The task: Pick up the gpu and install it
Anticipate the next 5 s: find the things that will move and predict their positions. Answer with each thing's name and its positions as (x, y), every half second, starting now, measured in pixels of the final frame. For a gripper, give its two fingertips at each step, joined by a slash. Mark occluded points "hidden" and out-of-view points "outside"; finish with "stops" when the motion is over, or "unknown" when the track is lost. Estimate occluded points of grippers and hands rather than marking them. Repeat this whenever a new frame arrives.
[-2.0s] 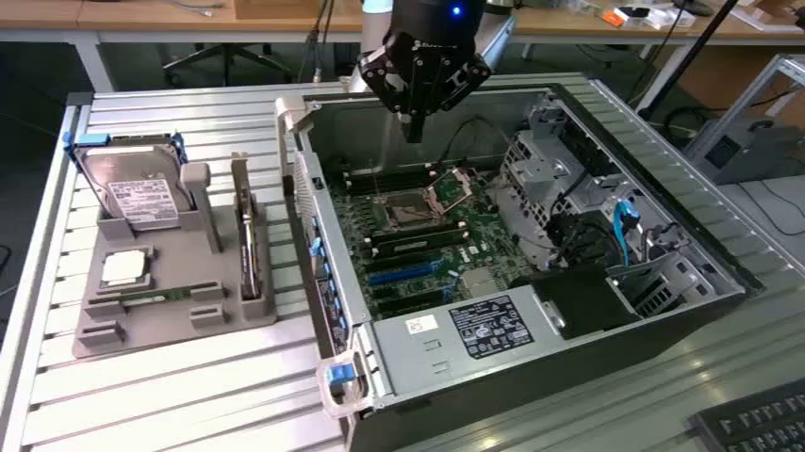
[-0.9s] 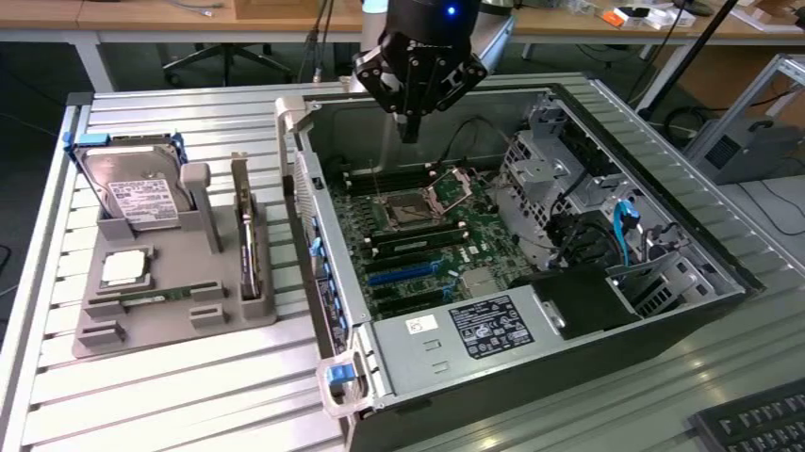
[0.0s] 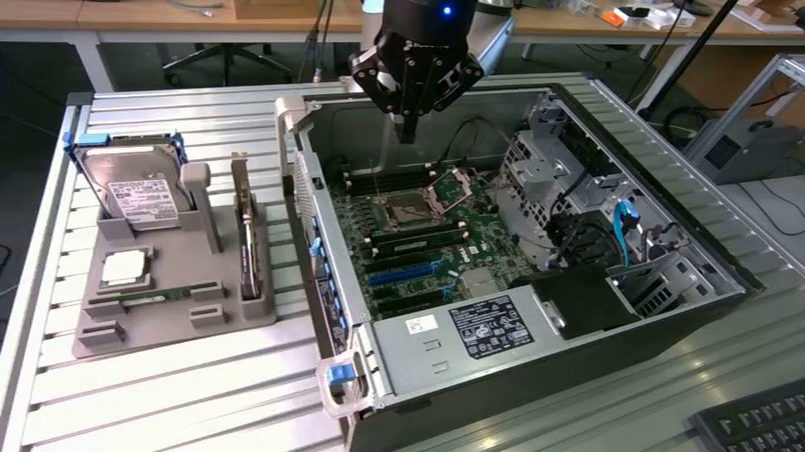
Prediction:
robot gripper: (404, 142)/(411, 142) (401, 142)/(409, 142) (400, 142)/(407, 142) (397, 142)/(406, 142) (396, 142)/(404, 142) (395, 142)/(402, 142) (394, 142)/(402, 142) (392, 142)/(400, 142) stops

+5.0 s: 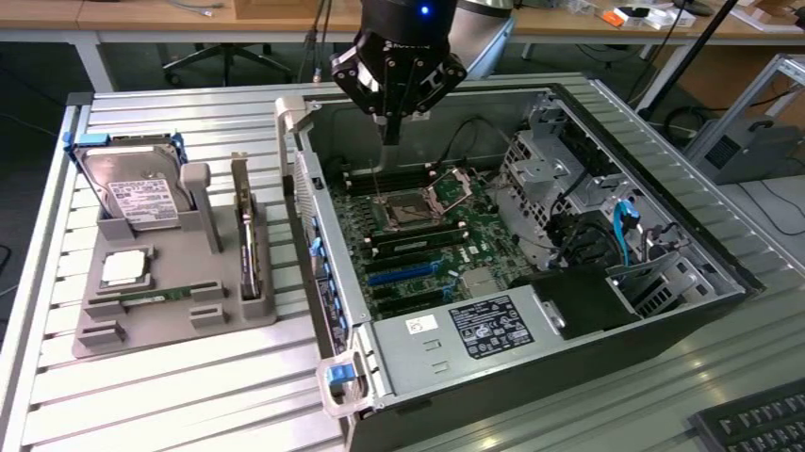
robot gripper: (387, 143)/(395, 143) (386, 143)/(393, 143) (384, 143)/(391, 143) (382, 144)/(390, 143) (381, 144)/(389, 143) (380, 144)/(387, 143) (378, 144)/(385, 144) (375, 144)/(384, 144) (372, 144)/(380, 144) stops

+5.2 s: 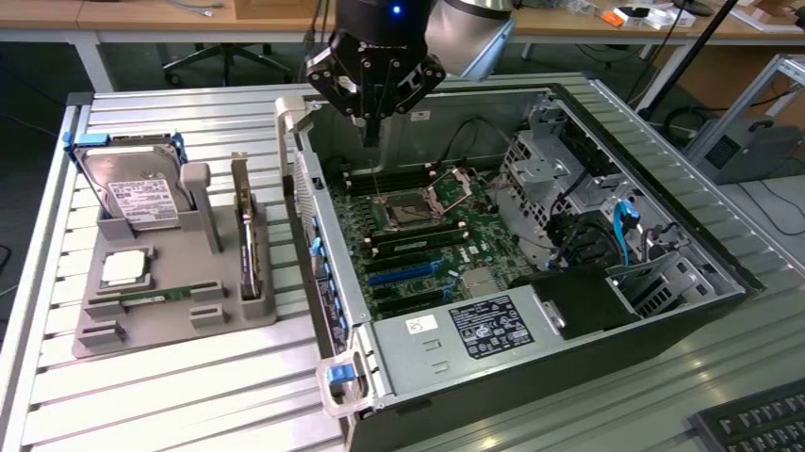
robot gripper: (367, 146)/(375, 146) (366, 146)/(373, 146) (364, 146)/(371, 146) (361, 146)/(369, 146) (358, 147)/(366, 146) (356, 147)/(363, 146) (353, 147)/(361, 147) (351, 147)/(358, 147) (348, 147)/(356, 147) stops

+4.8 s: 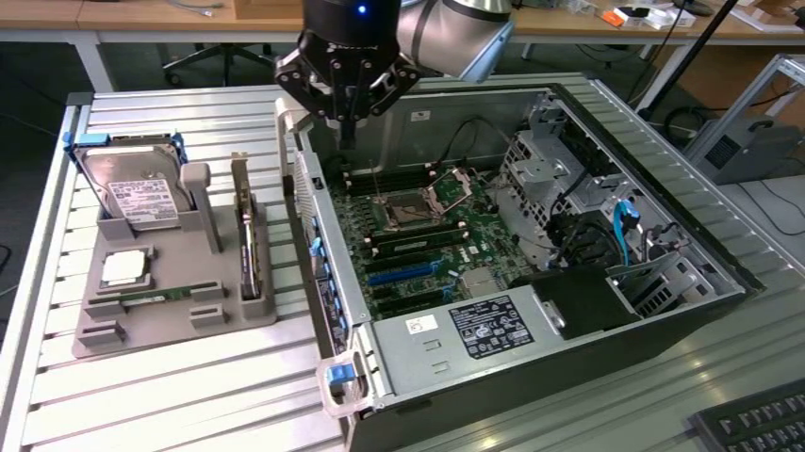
robot gripper: (343, 148)/(351, 148) (340, 148)/(349, 148) (339, 148)/(347, 148) (337, 148)/(345, 148) (335, 149)/(342, 149) (332, 149)/(340, 149) (330, 149)/(337, 149) (327, 149)/(335, 149) (325, 149)/(333, 149) stops

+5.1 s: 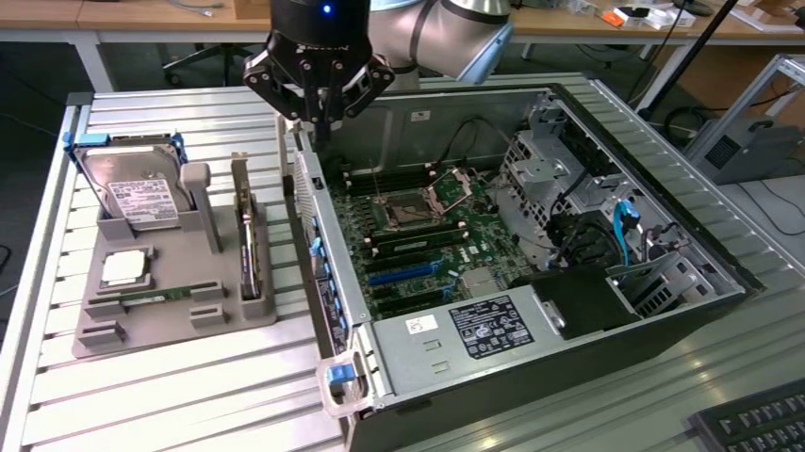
robot gripper: (318, 151)/(327, 149) (315, 151)/(324, 150) (312, 151)/(321, 151) (308, 152)/(317, 151) (306, 152)/(313, 151) (303, 152)/(311, 152) (300, 152)/(308, 152) (296, 152)/(304, 152) (292, 152)/(301, 152) (289, 153)/(298, 153) (286, 153)/(294, 153)

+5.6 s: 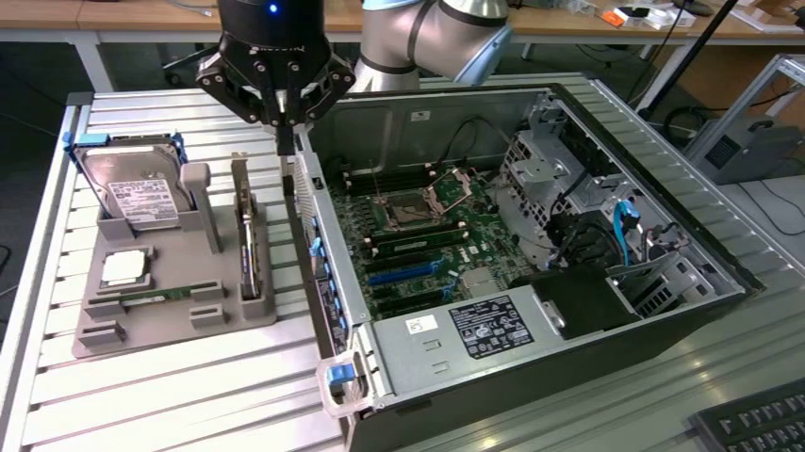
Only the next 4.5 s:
robot gripper: (282, 153)/(291, 153) (279, 154)/(288, 154) (277, 154)/(286, 154) (274, 154)/(283, 154) (271, 154)/(280, 154) (269, 155)/(277, 154) (265, 156)/(274, 154) (263, 156)/(271, 155) stops

